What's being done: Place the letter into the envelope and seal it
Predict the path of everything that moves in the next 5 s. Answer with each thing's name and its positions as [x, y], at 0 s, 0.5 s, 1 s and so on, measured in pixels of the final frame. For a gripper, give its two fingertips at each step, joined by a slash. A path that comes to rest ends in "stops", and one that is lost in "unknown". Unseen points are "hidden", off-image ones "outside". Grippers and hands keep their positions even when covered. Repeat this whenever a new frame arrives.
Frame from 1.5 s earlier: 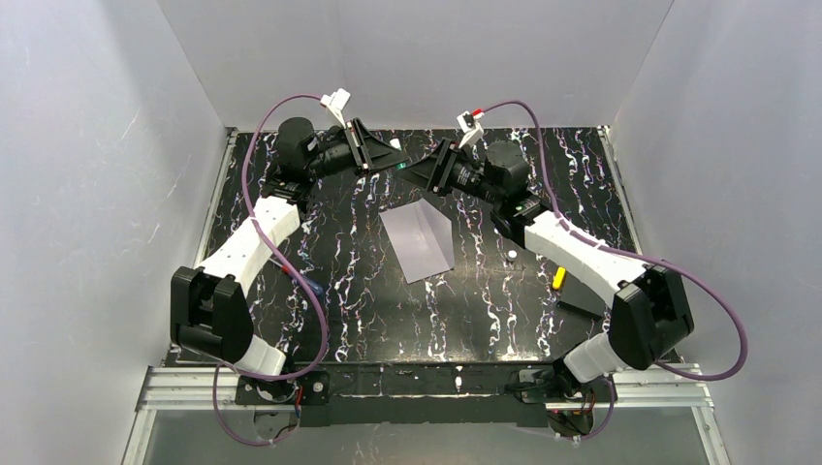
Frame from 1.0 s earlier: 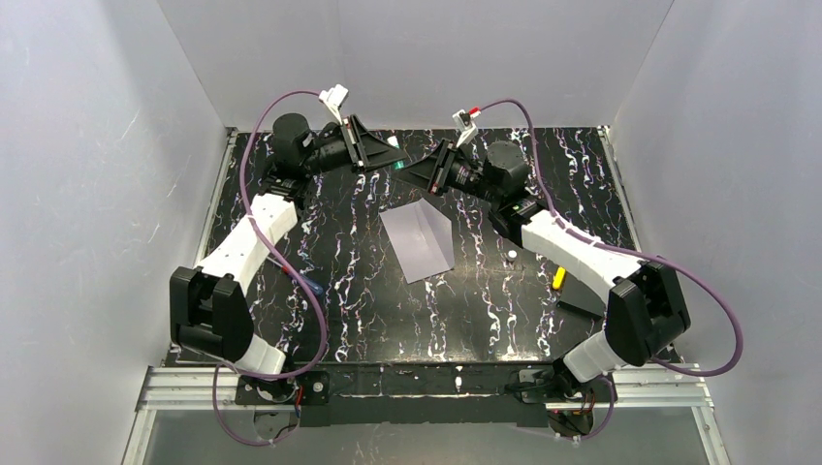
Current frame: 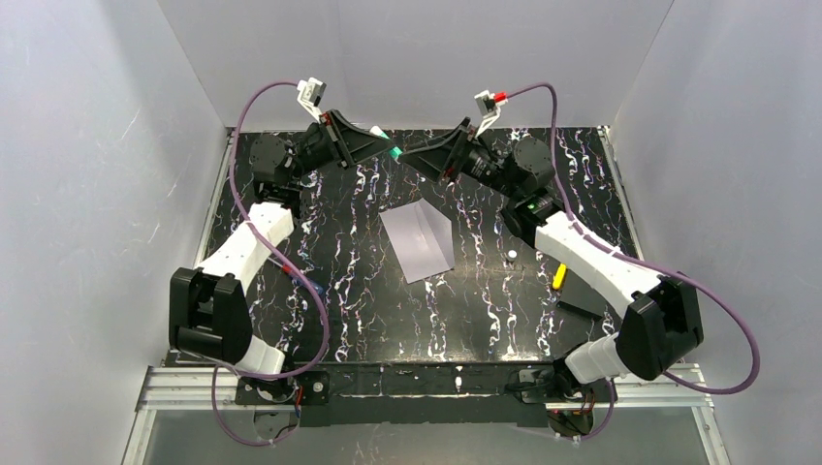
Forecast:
green and white glue stick: [387, 143] [386, 140] [385, 138] [384, 135] [383, 134] [382, 141] [386, 137] [390, 132] [391, 122] stops
robot's left gripper: [393, 139]/[393, 139] [391, 135]/[391, 133] [391, 134]/[391, 132] [391, 135]/[391, 133] [391, 133]/[391, 134] [390, 140]/[389, 146] [391, 135]/[389, 142] [397, 130]/[397, 136] [397, 113]/[398, 119] [394, 106]/[396, 116] [383, 103]/[387, 124]
robot's right gripper: [399, 155]/[407, 148] [393, 155]/[400, 152] [392, 151]/[395, 149] [391, 149]/[394, 149] [387, 152]/[388, 151] [390, 158]/[387, 157] [391, 150]/[388, 150] [410, 119]/[398, 131] [404, 111]/[394, 130] [396, 112]/[392, 118] [398, 115]/[395, 120]

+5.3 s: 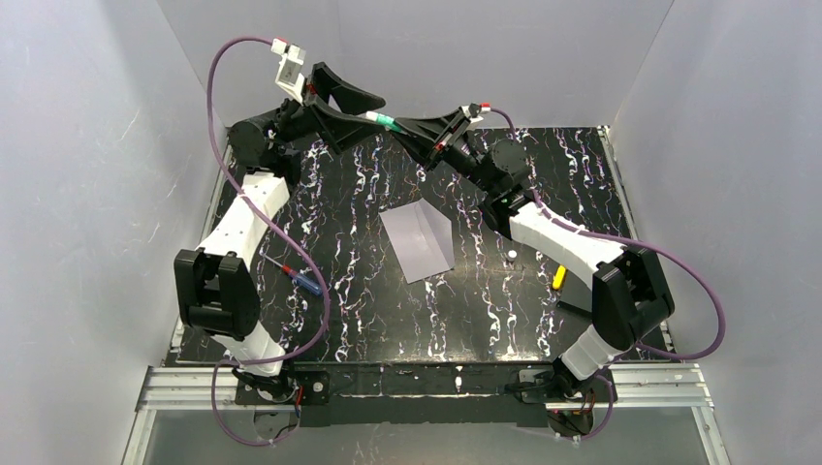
green and white glue stick: [387, 122] [382, 126] [380, 130] [380, 130] [379, 128] [378, 132] [377, 133] [387, 153] hidden hidden hidden
robot's left gripper: [384, 101]/[384, 122] [384, 115]/[383, 130] [381, 119]/[380, 131] [381, 127]/[381, 130] [380, 124]/[380, 128] [380, 130]/[380, 133] [379, 129]/[380, 132] [361, 135]/[363, 149] [320, 151]/[337, 144] [385, 218]/[393, 210] [397, 223]/[400, 220]
robot's right gripper: [395, 120]/[392, 126] [390, 124]/[388, 130] [388, 128]/[386, 134] [387, 129]/[385, 135] [373, 122]/[370, 137] [370, 127]/[369, 139] [370, 128]/[370, 133] [378, 148]/[379, 153] [411, 194]/[417, 193] [422, 237]/[428, 235] [419, 240]/[425, 237]

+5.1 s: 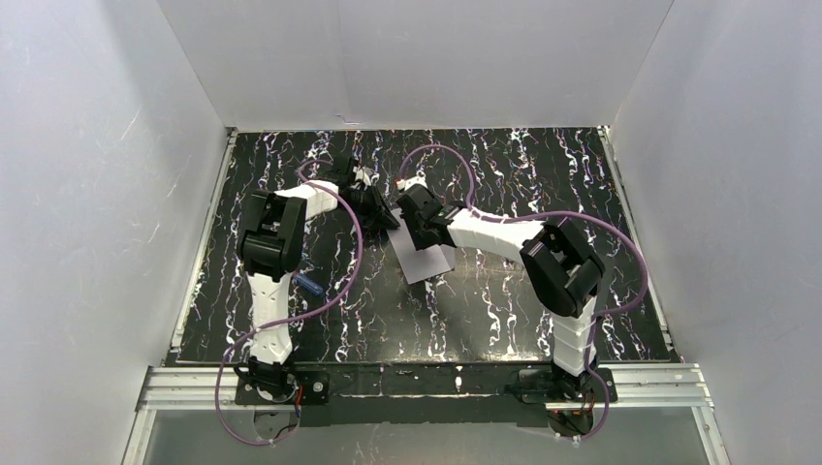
robot's right gripper: [420, 241]/[425, 239] [417, 233]/[423, 231] [408, 223]/[414, 221] [417, 235]/[423, 233] [415, 230]/[421, 228] [413, 222]/[419, 221] [417, 238]/[422, 236] [416, 241]/[421, 239] [411, 226]/[416, 224] [413, 223]/[419, 221] [463, 216]/[468, 217]

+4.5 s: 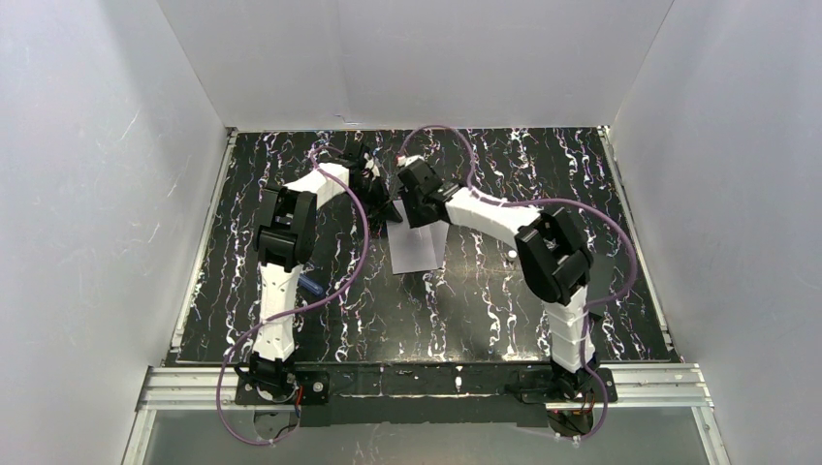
green and white glue stick: hidden hidden [497, 281] [503, 276] [504, 264] stops
robot's left gripper: [400, 221]/[401, 220] [394, 219]/[405, 212] [345, 213]/[379, 203] [335, 217]/[368, 205] [359, 216]/[378, 207] [391, 229]/[394, 227] [398, 241]/[399, 241] stops
robot's right gripper: [413, 221]/[419, 219] [464, 225]/[470, 227] [486, 274]/[490, 278] [496, 273]/[499, 280] [507, 254]/[516, 270] [465, 229]/[466, 230] [441, 228]/[441, 228] [414, 227]/[414, 227] [411, 232]/[412, 232] [411, 236]/[411, 235] [419, 245]/[419, 245]

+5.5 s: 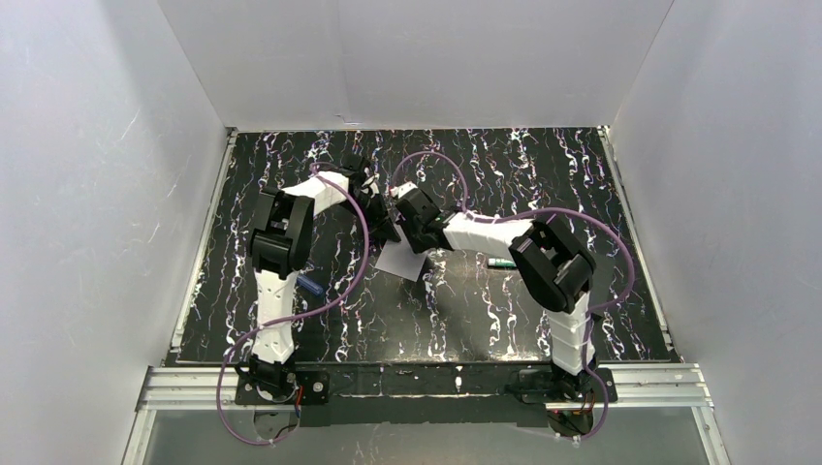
robot's left gripper: [397, 240]/[398, 239] [404, 254]/[406, 252] [416, 263]/[417, 262] [411, 270]/[412, 270] [408, 274]/[409, 273] [408, 273]/[409, 272] [409, 273]/[409, 272] [408, 272]/[409, 272] [407, 270]/[408, 270] [403, 260]/[408, 256] [361, 216]/[388, 203]
robot's right gripper: [418, 246]/[418, 246] [418, 247]/[418, 247] [417, 247]/[418, 247] [411, 254]/[414, 253] [415, 238]/[416, 237] [415, 237]/[416, 237] [407, 252]/[407, 252] [408, 241]/[408, 241] [418, 231]/[418, 231] [440, 208]/[447, 207] [480, 235]/[501, 230]

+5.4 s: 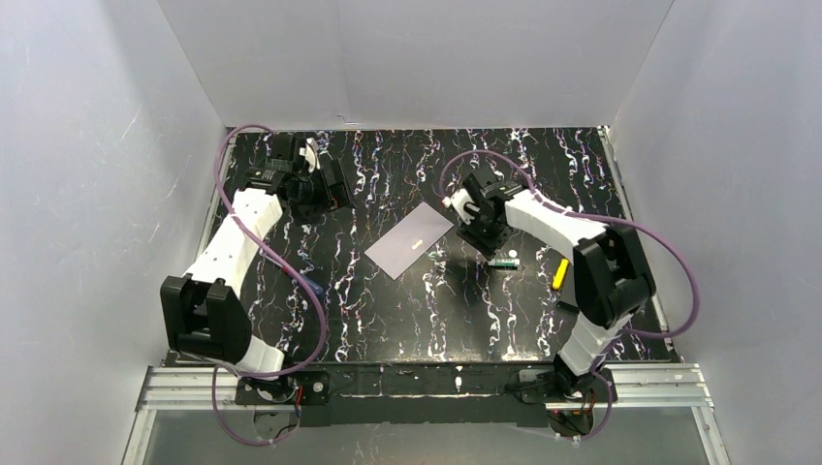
green and white glue stick: [503, 263] [504, 264] [503, 266] [462, 238] [430, 212] [414, 197] [418, 194] [426, 192] [423, 191] stops
robot's left gripper: [324, 219]/[357, 205] [324, 222]/[357, 207] [321, 224]/[353, 208] [349, 217]/[372, 202] [403, 213]/[411, 211] [420, 203]/[422, 201] [419, 199]/[421, 197] [424, 194]/[425, 193] stops
robot's right gripper: [488, 258]/[500, 244] [495, 268]/[502, 255] [497, 267]/[498, 265] [456, 240]/[458, 238] [420, 190]/[421, 190] [409, 191]/[409, 192] [409, 179]/[413, 183] [415, 169]/[421, 176] [425, 171]/[430, 178] [421, 177]/[424, 179] [415, 173]/[427, 184]

